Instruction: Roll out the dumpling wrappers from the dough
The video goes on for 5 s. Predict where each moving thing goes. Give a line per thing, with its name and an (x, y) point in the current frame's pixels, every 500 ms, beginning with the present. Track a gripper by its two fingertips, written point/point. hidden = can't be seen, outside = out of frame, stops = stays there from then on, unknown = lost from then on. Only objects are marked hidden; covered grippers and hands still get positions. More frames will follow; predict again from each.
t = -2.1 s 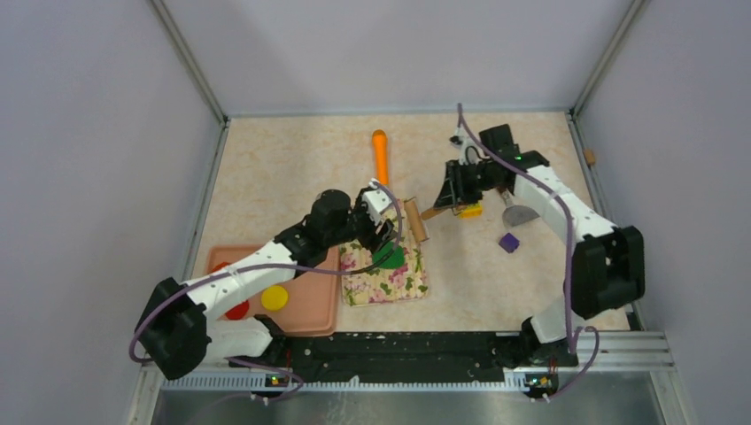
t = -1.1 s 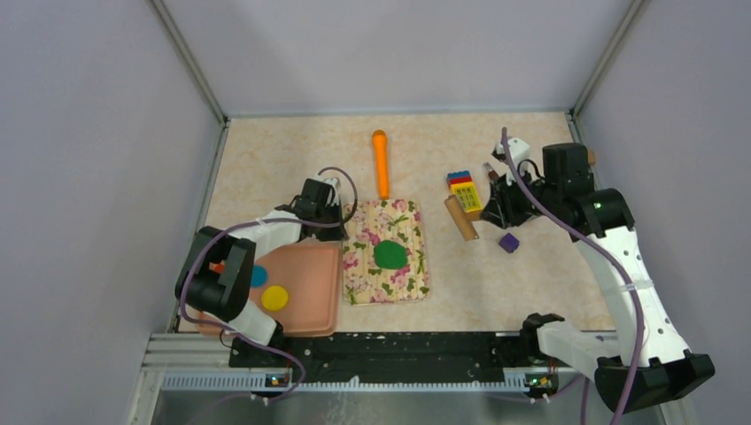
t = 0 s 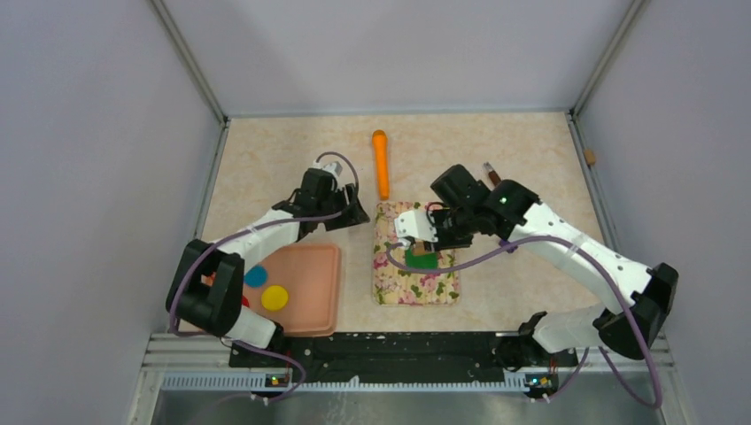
wooden double-ended roller: (429, 237) (424, 242) (418, 245) (418, 245) (417, 230) (417, 238) (411, 233) (409, 237) (414, 253) (419, 259) (422, 261)
robot's left gripper: (352, 223)/(369, 220) (359, 244)/(370, 242) (378, 240)/(378, 240) stops
robot's right gripper: (445, 241)/(442, 230) (434, 247)/(430, 237) (428, 248)/(425, 238) (426, 239)/(423, 230) (422, 231)/(420, 220) (430, 254)/(427, 244) (419, 238)/(416, 228) (416, 235)/(414, 225) (427, 260)/(423, 250) (431, 269)/(427, 259) (435, 278)/(431, 268)

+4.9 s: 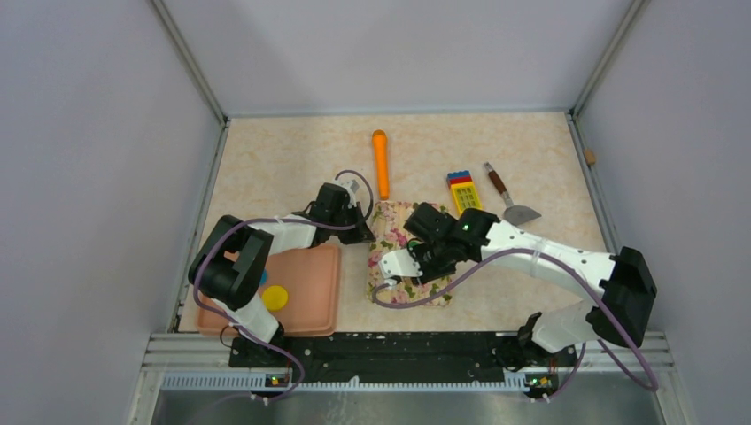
wooden double-ended roller: (421, 261) (424, 257) (426, 230) (425, 235) (420, 235) (415, 229) (420, 223) (413, 233) (406, 250) (401, 244) (397, 235)
robot's right gripper: (433, 273)/(429, 264) (436, 281)/(434, 271) (429, 231)/(435, 227) (431, 228)/(438, 228) (423, 228)/(430, 230) (410, 226)/(417, 227) (423, 225)/(426, 216) (426, 243)/(425, 233) (422, 258)/(420, 248) (416, 246)/(414, 237) (410, 228)/(409, 218)

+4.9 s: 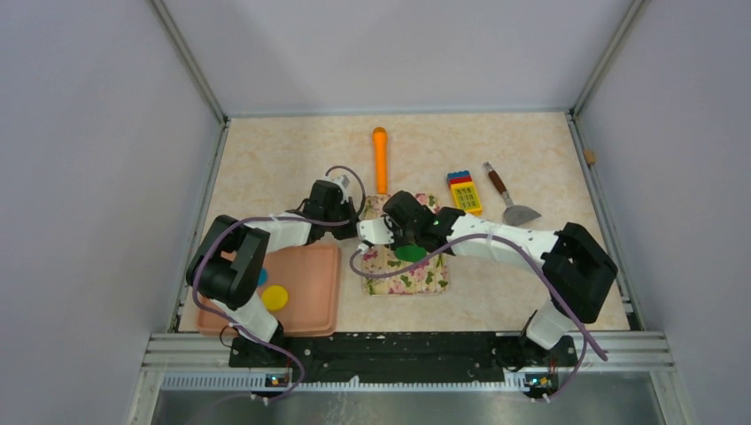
wooden double-ended roller: (397, 235) (400, 236) (399, 247) (399, 241) (396, 218) (407, 223) (416, 236) (420, 245) (409, 249) (402, 243) (424, 235)
robot's right gripper: (410, 228)/(409, 219) (414, 241)/(412, 230) (416, 253)/(413, 243) (413, 251)/(411, 241) (404, 226)/(405, 215) (403, 243)/(406, 234) (412, 236)/(418, 233) (422, 240)/(429, 239) (415, 242)/(421, 242) (405, 238)/(411, 238) (427, 228)/(433, 224)

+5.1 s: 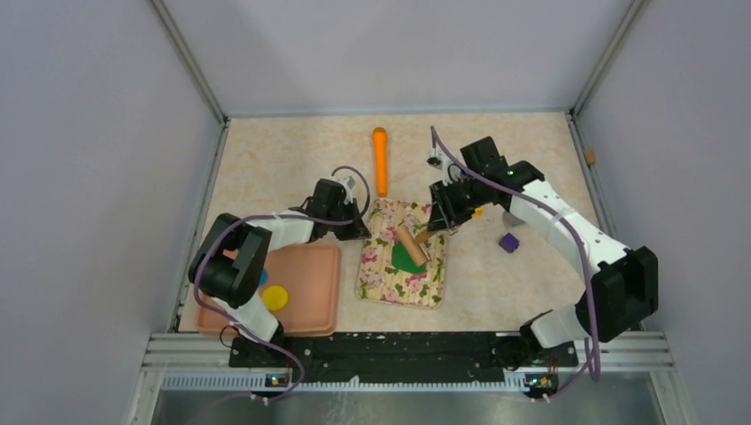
wooden double-ended roller: (427, 234) (429, 241) (451, 222) (449, 223) (438, 233) (421, 244) (415, 256) (409, 247) (404, 239) (401, 226) (412, 242)
robot's left gripper: (370, 235)/(370, 235) (370, 235)/(370, 235) (368, 238)/(370, 237) (369, 216)/(385, 227) (420, 231)/(423, 256) (359, 223)/(374, 235) (359, 245)/(371, 245) (374, 242)/(374, 242) stops
robot's right gripper: (429, 229)/(435, 226) (434, 233)/(441, 232) (455, 217)/(462, 217) (462, 207)/(469, 203) (441, 234)/(445, 224) (423, 253)/(420, 242) (426, 258)/(423, 248) (426, 262)/(422, 252) (412, 243)/(410, 234) (410, 224)/(409, 213) (428, 254)/(427, 244)

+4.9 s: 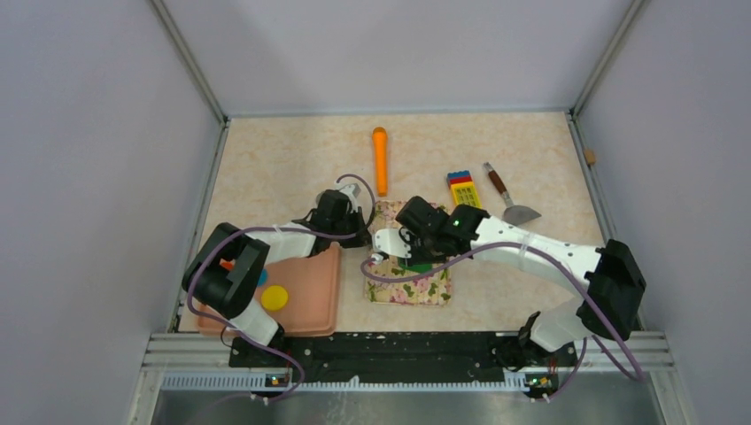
wooden double-ended roller: (413, 243) (409, 237) (404, 225) (406, 238) (404, 246) (403, 251) (407, 249) (415, 232) (424, 234) (422, 241) (406, 247)
robot's right gripper: (428, 254)/(428, 244) (423, 247)/(423, 237) (416, 230)/(416, 220) (415, 250)/(414, 239) (418, 260)/(415, 249) (417, 266)/(414, 255) (420, 278)/(417, 268) (415, 252)/(416, 242) (431, 233)/(436, 231) (428, 234)/(434, 234) (410, 239)/(416, 239)

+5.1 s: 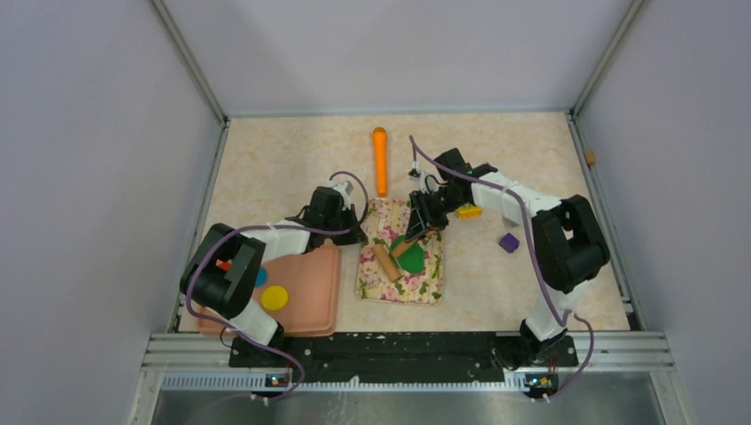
wooden double-ended roller: (404, 248) (440, 227) (492, 250) (490, 286) (488, 294) stops
metal ring cutter: hidden hidden hidden hidden hidden (329, 203) (329, 203) (329, 203) (335, 200) (358, 204) (394, 229)
robot's left gripper: (367, 238)/(367, 238) (369, 222)/(380, 223) (368, 206)/(381, 214) (357, 212)/(370, 224) (346, 212)/(361, 224) (325, 177)/(341, 185) (312, 190)/(324, 193) (316, 200)/(321, 201) (320, 198)/(320, 198) (359, 197)/(359, 197) (395, 226)/(395, 226)
robot's right gripper: (407, 239)/(413, 239) (447, 224)/(453, 219) (495, 256)/(500, 248) (493, 284)/(496, 278) (508, 226)/(522, 208) (532, 165)/(565, 146) (524, 200)/(546, 191) (523, 200)/(545, 191) (522, 200)/(543, 191) (488, 201)/(504, 195) (449, 206)/(457, 204)

